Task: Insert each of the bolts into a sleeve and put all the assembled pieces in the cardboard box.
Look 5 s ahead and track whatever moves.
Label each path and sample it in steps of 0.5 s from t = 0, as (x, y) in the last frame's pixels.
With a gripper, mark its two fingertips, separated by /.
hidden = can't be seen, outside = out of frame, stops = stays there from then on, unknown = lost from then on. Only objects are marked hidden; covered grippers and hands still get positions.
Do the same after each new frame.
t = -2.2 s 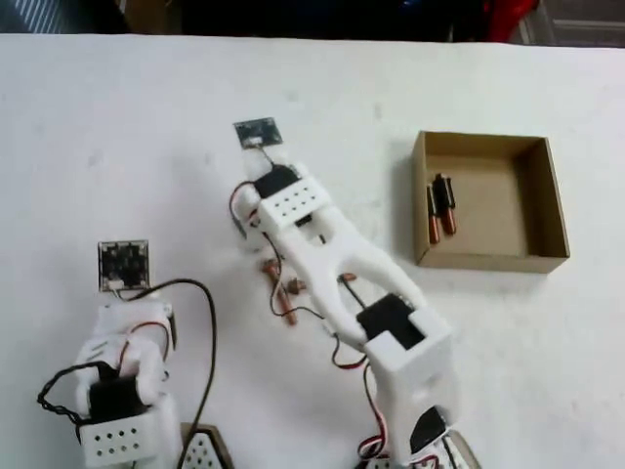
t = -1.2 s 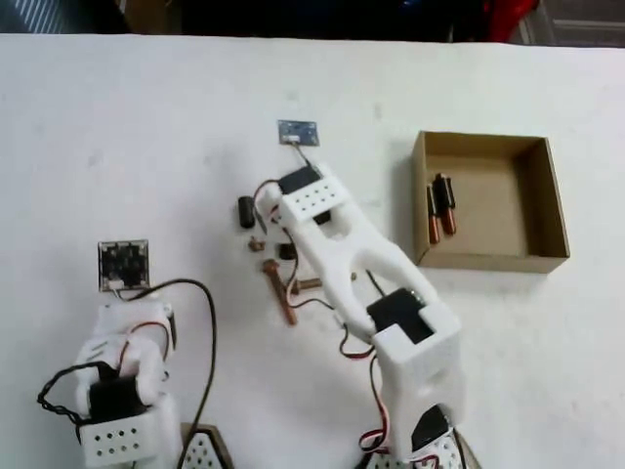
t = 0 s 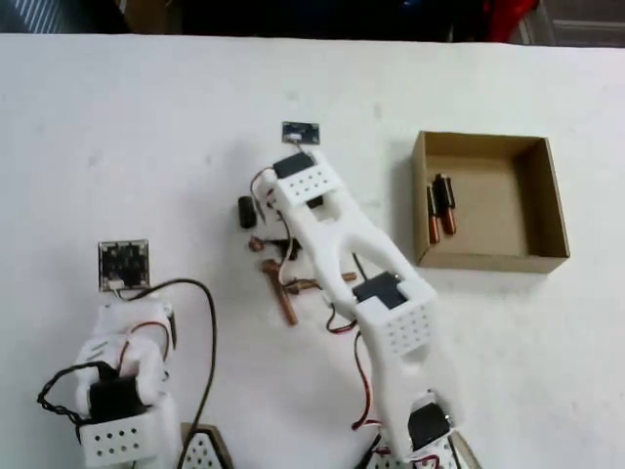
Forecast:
black sleeve: (289, 248) (296, 250) (311, 249) (312, 251) (312, 251) (311, 248) hidden hidden (386, 234) (389, 237) (394, 242)
left gripper: (129, 277)/(140, 277) (129, 277)/(140, 277) (129, 277)/(140, 277) (129, 277)/(140, 277) (129, 277)/(140, 277) (129, 277)/(140, 277) (129, 277)/(140, 277) (129, 277)/(140, 277) (135, 275)/(145, 276) (145, 272)/(154, 275) (157, 270)/(165, 274)
right gripper: (268, 240)/(305, 247) (278, 248)/(307, 243) (301, 253)/(321, 243) (300, 255)/(321, 245) (301, 254)/(321, 246) (310, 248)/(329, 240) (349, 226)/(368, 220) (388, 205)/(406, 200) (380, 222)/(402, 216) (376, 235)/(399, 230) (381, 239)/(404, 234)

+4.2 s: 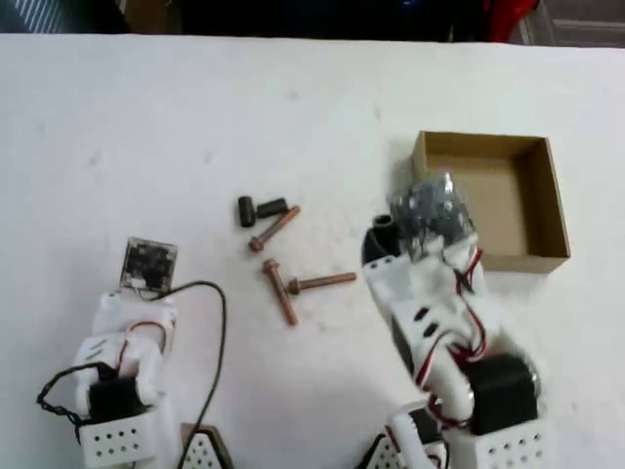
black sleeve: (386, 234) (391, 239) (395, 244) (400, 249) (401, 249) (401, 250) (420, 251) (438, 251) (464, 255) (474, 257) (474, 258)
left gripper: (138, 274)/(147, 276) (150, 272)/(159, 275) (162, 270)/(170, 274) (174, 268)/(181, 273) (237, 260)/(243, 268) (275, 272)/(278, 285) (277, 271)/(280, 290) (279, 271)/(282, 294) (281, 264)/(285, 288) (289, 266)/(291, 288) (300, 272)/(300, 293)
right gripper: (372, 233)/(395, 227) (378, 236)/(401, 232) (384, 240)/(406, 236) (390, 244)/(411, 241) (391, 243)/(412, 240) (391, 244)/(412, 241) (409, 244)/(431, 243) (427, 243)/(449, 244) (453, 246)/(475, 248) (464, 248)/(485, 251) (464, 249)/(485, 252)

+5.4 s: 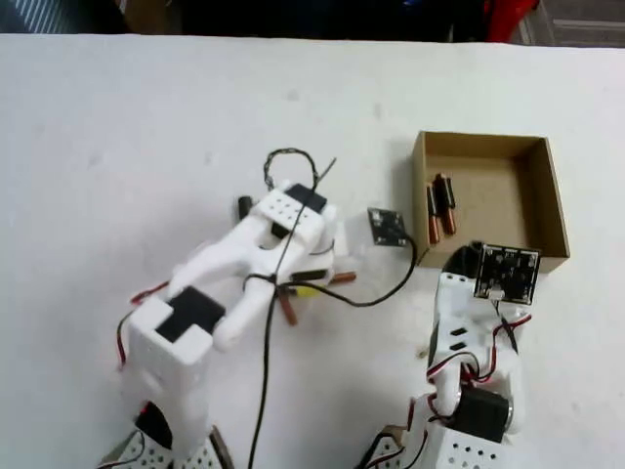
copper bolt: (321, 282) (321, 280) (320, 279) (302, 273) (276, 265) (225, 253) (208, 257) (205, 255) stops
copper bolt: (280, 292) (280, 292) (280, 292) (272, 296) (265, 300) stops
left gripper: (299, 275)/(298, 295) (303, 276)/(302, 288) (300, 275)/(299, 286) (281, 267)/(280, 280) (255, 257)/(253, 271) (204, 243)/(201, 256) (188, 244)/(182, 258) (186, 243)/(181, 258) (185, 242)/(180, 257) (186, 239)/(184, 258) (186, 214)/(195, 234)

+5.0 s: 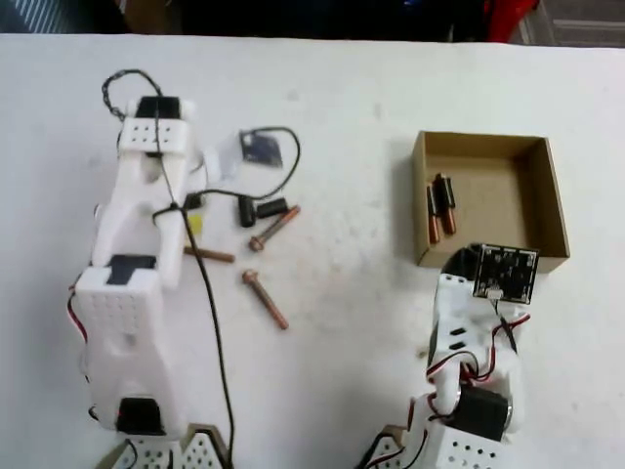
copper bolt: (201, 252) (201, 252) (201, 252) (201, 252) (201, 252) (201, 252) (201, 252) (199, 253) (197, 253) (196, 253) (192, 263)
left gripper: (186, 214)/(195, 234) (193, 193)/(223, 203) (187, 206)/(215, 217) (181, 219)/(207, 230) (177, 237)/(199, 241) (183, 259)/(194, 241) (186, 258)/(193, 243) (181, 257)/(187, 243) (180, 255)/(187, 243) (179, 253)/(187, 242) (179, 254)/(189, 251)

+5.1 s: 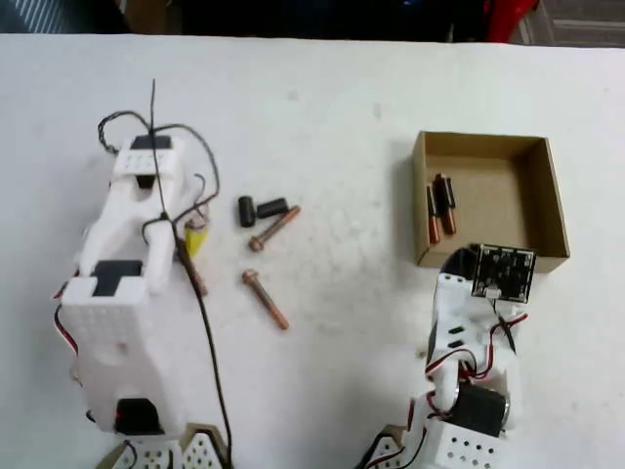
black sleeve: (471, 261) (470, 261) (450, 258) (389, 258) (328, 257) (311, 244) (324, 241) (326, 240) (323, 241) (318, 243) (314, 246)
copper bolt: (190, 266) (193, 266) (197, 262) (187, 259) (178, 256) (173, 248) hidden hidden (238, 177) (258, 188) (270, 190)
left gripper: (179, 255)/(190, 254) (189, 258)/(201, 259) (192, 254)/(204, 255) (182, 246)/(196, 247) (173, 237)/(187, 239) (170, 223)/(185, 227) (183, 190)/(200, 196) (203, 163)/(226, 171) (226, 160)/(254, 168) (245, 173)/(272, 179) (259, 175)/(285, 180)
right gripper: (461, 251)/(482, 254) (460, 251)/(481, 254) (439, 249)/(462, 251) (378, 252)/(399, 248) (316, 254)/(336, 245) (300, 242)/(321, 233) (312, 239)/(334, 231) (315, 237)/(337, 230) (312, 238)/(333, 231) (306, 241)/(328, 233) (302, 243)/(323, 235)

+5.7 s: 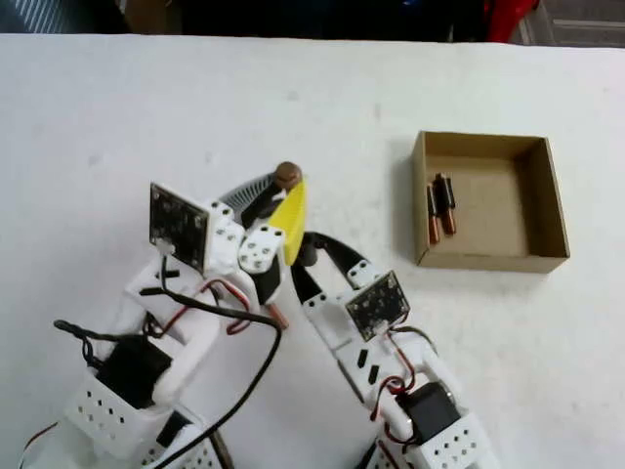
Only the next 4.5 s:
copper bolt: (287, 191) (288, 198) (294, 198) (293, 197) (294, 207) (295, 213) (297, 222) (304, 231) (311, 240) (311, 243)
left gripper: (276, 177)/(302, 181) (277, 185)/(303, 189) (283, 184)/(309, 186) (282, 183)/(308, 184) (284, 192)/(309, 194) (285, 199)/(309, 201) (288, 206)/(311, 212) (294, 216)/(316, 222) (300, 226)/(322, 233) (287, 208)/(324, 227)

